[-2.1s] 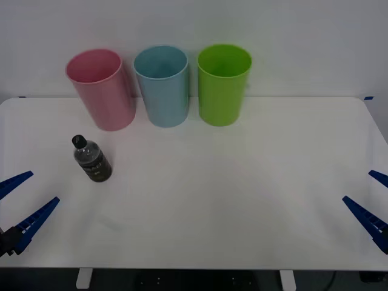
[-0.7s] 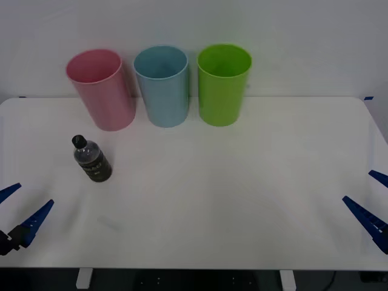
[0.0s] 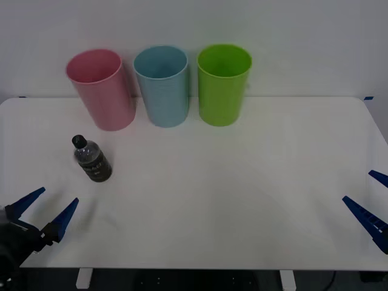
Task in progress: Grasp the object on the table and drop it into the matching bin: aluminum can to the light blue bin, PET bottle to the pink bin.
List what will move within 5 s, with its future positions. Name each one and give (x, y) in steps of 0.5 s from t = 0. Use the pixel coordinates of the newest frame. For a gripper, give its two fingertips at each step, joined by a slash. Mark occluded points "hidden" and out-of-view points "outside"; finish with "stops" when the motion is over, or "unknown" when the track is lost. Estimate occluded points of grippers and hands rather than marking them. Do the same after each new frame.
dark PET bottle with black cap: (92, 160) (92, 160) (92, 160) (92, 160) (92, 160) (92, 159) (89, 156) (77, 139) (57, 112) (47, 74) (55, 44)
robot's left gripper: (72, 200)/(41, 190) (90, 187)/(60, 179) (101, 171)/(73, 163) (108, 159)/(80, 152) (112, 156)/(84, 149) (105, 155)/(90, 151) (99, 153)/(93, 152) (88, 137)/(82, 136) (69, 108)/(64, 108) (57, 71)/(51, 71) (64, 39)/(58, 39)

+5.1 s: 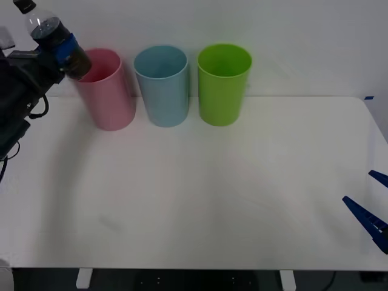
dark PET bottle with black cap: (56, 41) (69, 26) (73, 21) (75, 21) hidden hidden hidden hidden hidden hidden hidden
robot's left gripper: (66, 36)/(60, 37) (79, 24)/(72, 25) (81, 19)/(74, 19) (86, 19)/(73, 19) (98, 19)/(66, 21) (92, 32)/(64, 36) (71, 53)/(45, 56) (50, 94)/(28, 90) (36, 145)/(14, 129) (35, 189)/(7, 164) (29, 219)/(2, 191)

